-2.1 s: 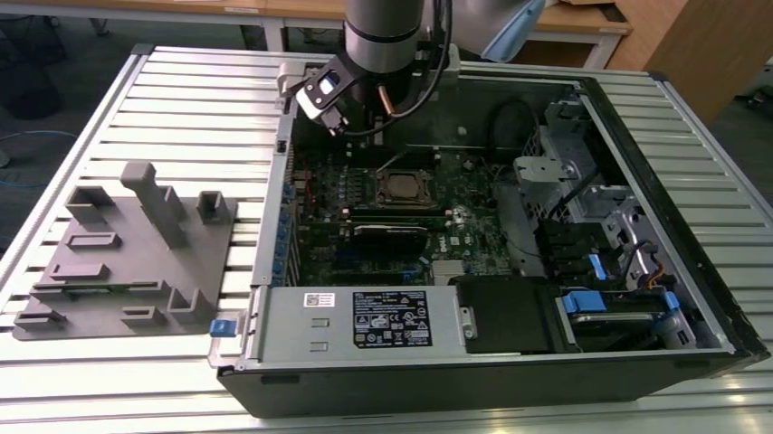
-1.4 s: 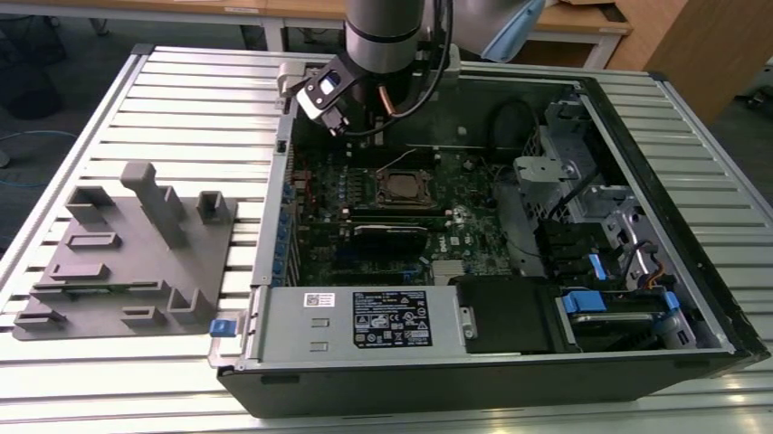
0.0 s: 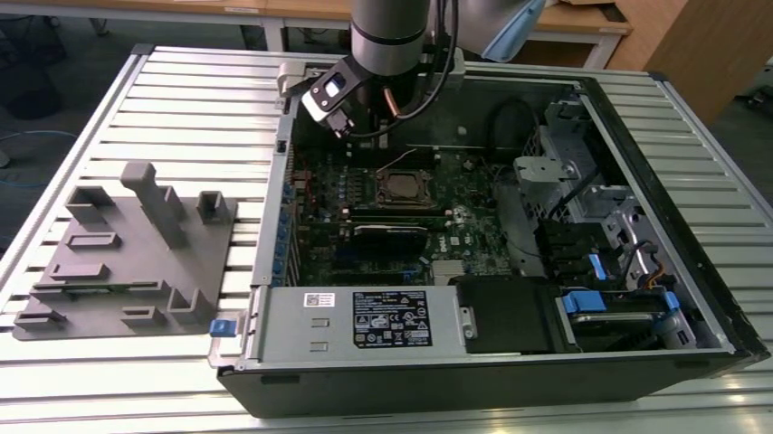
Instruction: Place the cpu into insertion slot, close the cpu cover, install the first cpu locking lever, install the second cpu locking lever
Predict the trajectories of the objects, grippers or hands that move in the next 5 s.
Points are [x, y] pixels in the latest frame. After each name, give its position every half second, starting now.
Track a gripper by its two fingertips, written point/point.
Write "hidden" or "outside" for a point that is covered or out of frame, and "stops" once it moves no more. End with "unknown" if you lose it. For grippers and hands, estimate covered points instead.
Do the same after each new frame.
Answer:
gripper: [381, 160]/[381, 160] [381, 160]/[381, 160] [381, 160]/[381, 160] [382, 161]/[382, 161] [384, 163]/[384, 163] [387, 162]/[387, 162] [391, 162]/[391, 162] [395, 162]/[395, 162] stops

